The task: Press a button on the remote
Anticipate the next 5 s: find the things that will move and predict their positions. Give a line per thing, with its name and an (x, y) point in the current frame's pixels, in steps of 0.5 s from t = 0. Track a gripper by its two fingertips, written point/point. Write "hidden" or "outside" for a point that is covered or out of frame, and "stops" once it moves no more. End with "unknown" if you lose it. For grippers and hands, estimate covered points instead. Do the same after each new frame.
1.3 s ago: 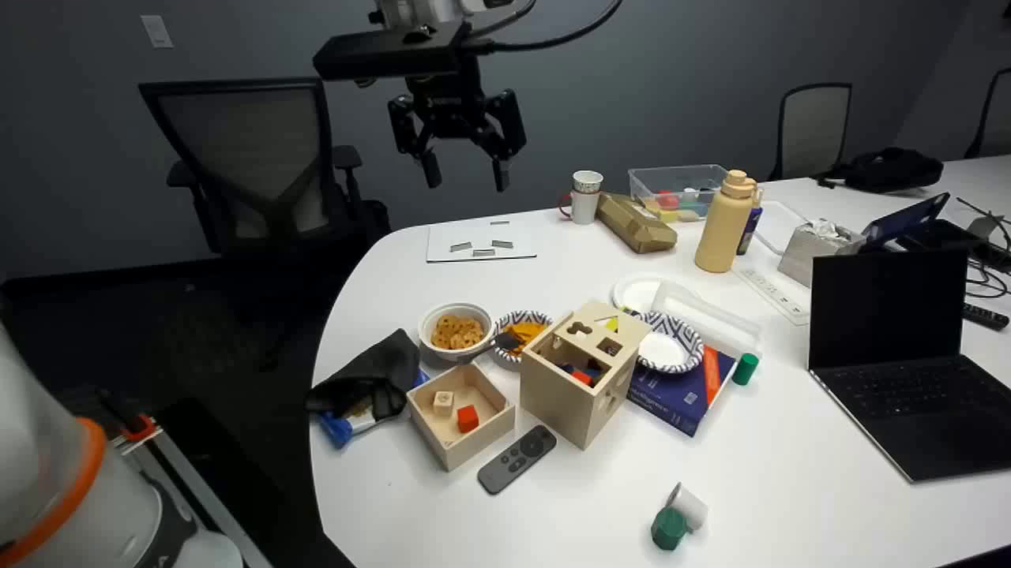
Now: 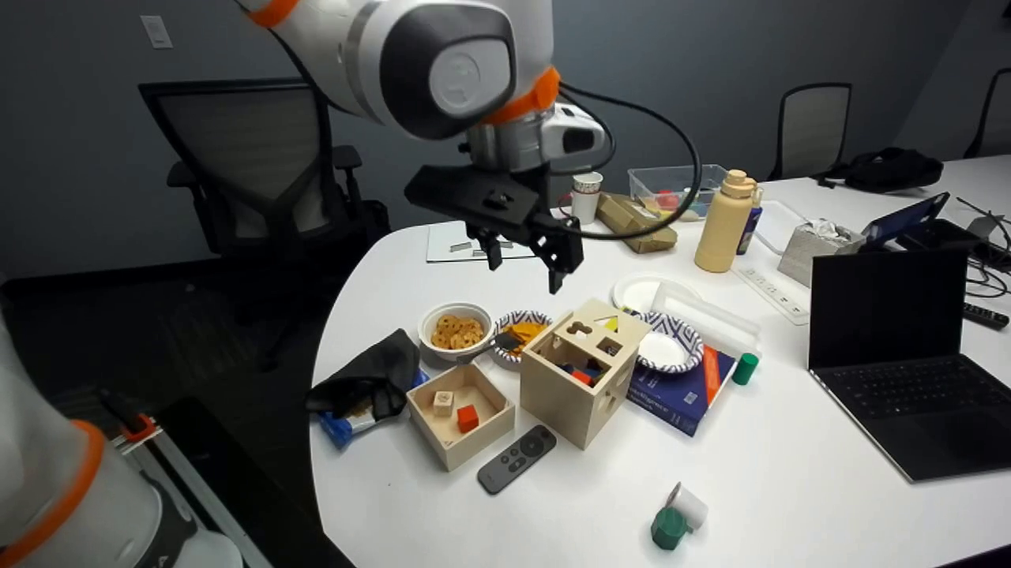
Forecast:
gripper: (554, 287)/(497, 267) (552, 381)/(507, 346) (529, 420)/(502, 389) (521, 422)/(518, 417) (522, 443)/(522, 443) (526, 450)/(526, 450) (534, 443)/(534, 443) (533, 444)/(533, 444) (533, 444)/(533, 443) (533, 439)/(533, 439) (524, 429)/(512, 416)

